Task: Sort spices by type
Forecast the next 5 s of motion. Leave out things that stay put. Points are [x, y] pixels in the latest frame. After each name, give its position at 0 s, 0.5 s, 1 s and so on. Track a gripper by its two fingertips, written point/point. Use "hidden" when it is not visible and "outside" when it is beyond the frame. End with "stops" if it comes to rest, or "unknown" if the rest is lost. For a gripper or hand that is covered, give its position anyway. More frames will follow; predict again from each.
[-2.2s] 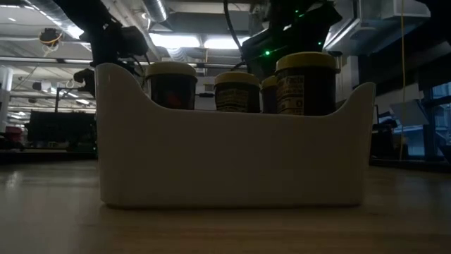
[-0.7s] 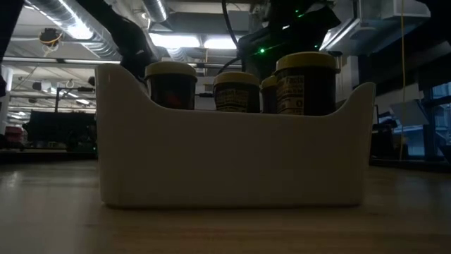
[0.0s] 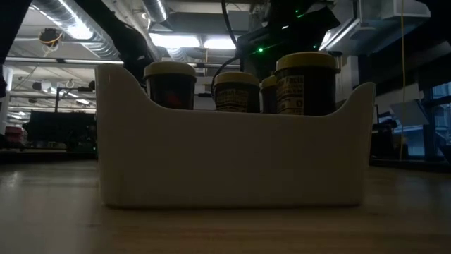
robot's left gripper: [103, 119]/[110, 124] [104, 120]/[109, 124] [105, 125]/[105, 125] [117, 128]/[117, 128] [136, 126]/[136, 126] [130, 109]/[130, 109] [114, 127]/[118, 131] [105, 145]/[107, 148] [107, 151]/[108, 153] [108, 154]/[108, 156] [105, 159]/[105, 161]
robot's right gripper: [279, 98]/[292, 73] [279, 98]/[292, 73] [279, 99]/[292, 73] [280, 98]/[292, 72] [283, 81]/[294, 52] [284, 75]/[299, 49] [283, 74]/[299, 49] stops

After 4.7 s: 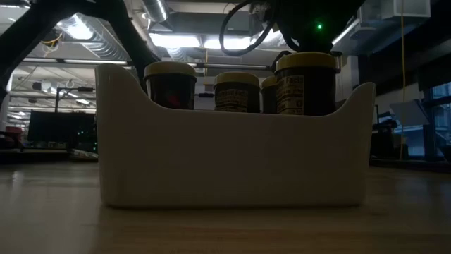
small labelled spice bottle: [90, 155] [100, 155] hidden hidden hidden hidden hidden hidden hidden hidden hidden
robot's left gripper: [101, 157]/[101, 159] [114, 160]/[114, 161] [159, 167]/[160, 168] [204, 128]/[204, 128] [171, 142]/[172, 142] [170, 155]/[171, 155] [164, 157]/[165, 158] [171, 144]/[172, 144] [172, 165]/[173, 166] [169, 174]/[169, 175] [181, 143]/[182, 143]
robot's right gripper: [280, 76]/[298, 52] [282, 75]/[298, 50] [286, 75]/[298, 47] [287, 46]/[302, 22] [268, 97]/[287, 85] [226, 102]/[246, 106] [230, 107]/[248, 109] [227, 120]/[241, 121] [219, 135]/[233, 135] [218, 135]/[237, 147] [221, 139]/[241, 150]

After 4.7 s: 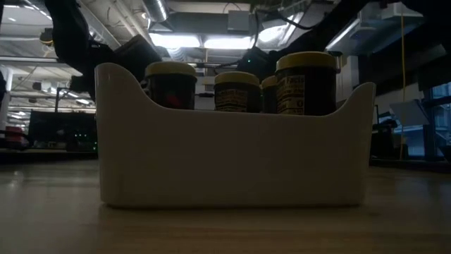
robot's left gripper: [170, 170]/[170, 171] [185, 150]/[186, 150] [190, 154]/[191, 155] [190, 169]/[191, 169] [190, 169]/[190, 170] [190, 169]/[190, 170] [184, 164]/[185, 164] [178, 123]/[178, 124] [174, 120]/[174, 120] [177, 100]/[176, 99] [195, 40]/[194, 37]
robot's right gripper: [222, 140]/[242, 150] [221, 139]/[241, 149] [223, 147]/[242, 156] [220, 146]/[240, 158] [212, 147]/[227, 160] [216, 153]/[219, 155] [221, 147]/[221, 147] [239, 110]/[239, 110] [288, 66]/[288, 66] outside outside

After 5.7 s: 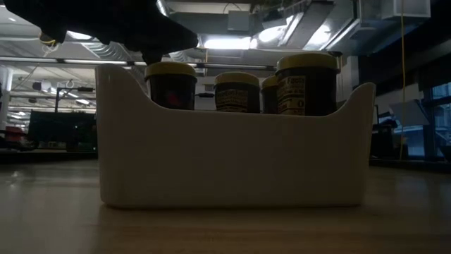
robot's left gripper: [196, 43]/[196, 40] [196, 43]/[196, 40] [196, 46]/[195, 43] [196, 46]/[195, 43] [196, 46]/[195, 43] [195, 46]/[195, 44] [197, 44]/[196, 41] [175, 38]/[174, 36] [136, 44]/[135, 42] [118, 39]/[116, 37] [111, 58]/[109, 55]
robot's right gripper: outside outside outside outside outside outside [340, 21]/[340, 21] [357, 39]/[356, 39] [364, 48]/[363, 48] [361, 63]/[361, 63] [359, 64]/[359, 64]

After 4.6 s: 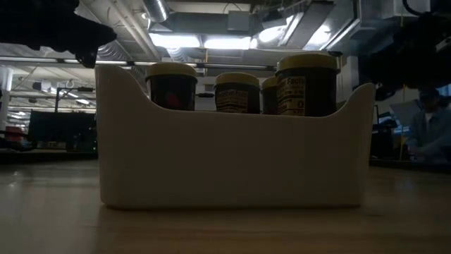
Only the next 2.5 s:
robot's left gripper: [116, 37]/[113, 34] [110, 62]/[108, 60] [111, 60]/[109, 58] [113, 62]/[111, 60] stops

